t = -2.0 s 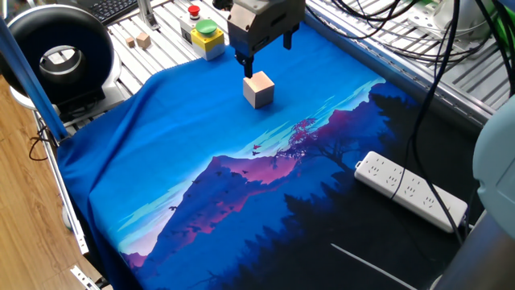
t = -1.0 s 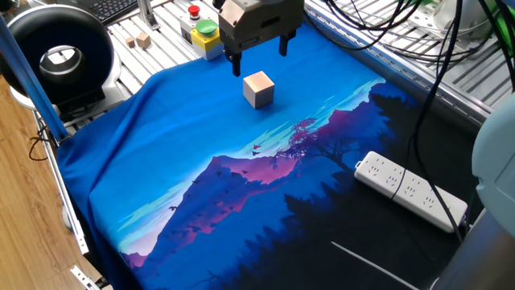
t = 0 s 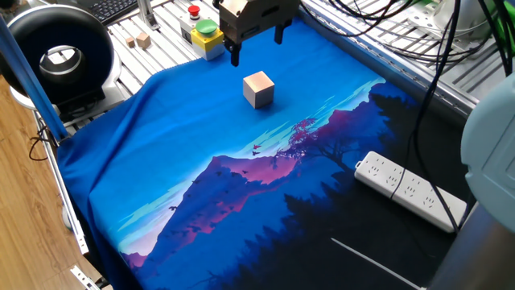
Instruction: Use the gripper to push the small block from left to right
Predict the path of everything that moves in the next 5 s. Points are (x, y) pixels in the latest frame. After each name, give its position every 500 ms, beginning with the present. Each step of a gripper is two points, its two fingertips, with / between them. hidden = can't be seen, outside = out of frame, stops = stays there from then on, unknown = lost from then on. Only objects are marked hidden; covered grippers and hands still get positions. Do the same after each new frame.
gripper: (248, 59)/(267, 50) (254, 53)/(269, 44) (260, 48)/(275, 39) (271, 46)/(285, 36) (288, 43)/(290, 41) (290, 46)/(292, 44) (289, 53)/(290, 51) (286, 58)/(287, 56) (293, 70)/(295, 68) (301, 75)/(303, 74) (300, 73)/(302, 71)

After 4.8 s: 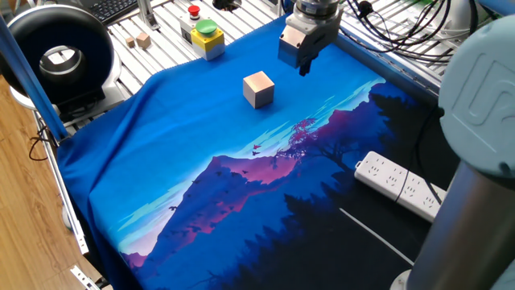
wooden block: (258, 89) (258, 89) (258, 89) (258, 89) (258, 89) (258, 90) (257, 91) (254, 92) (251, 95) (248, 97) (244, 100)
gripper: (301, 74)/(303, 73) (297, 71)/(299, 70) (289, 73)/(291, 72) (283, 74)/(285, 73) (279, 74)/(280, 73) (272, 77)/(273, 75) (267, 79)/(269, 78) (264, 81)/(266, 80) (261, 84)/(263, 83) (259, 88)/(261, 87) (256, 93)/(258, 92)

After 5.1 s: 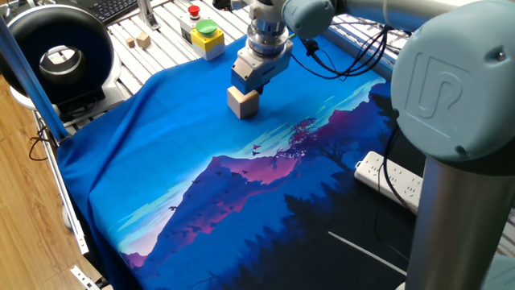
wooden block: (243, 101) (236, 104) (228, 107) (219, 110) (214, 111) (207, 112) stops
gripper: (256, 94)/(258, 93) (251, 97)/(253, 96) (245, 102)/(247, 101) (236, 107)/(239, 106) (228, 112)/(231, 111) (223, 115)/(225, 114) (225, 112)/(227, 111) (226, 106)/(228, 105) (226, 102)/(228, 100) (226, 99)/(228, 98) (235, 90)/(238, 89)

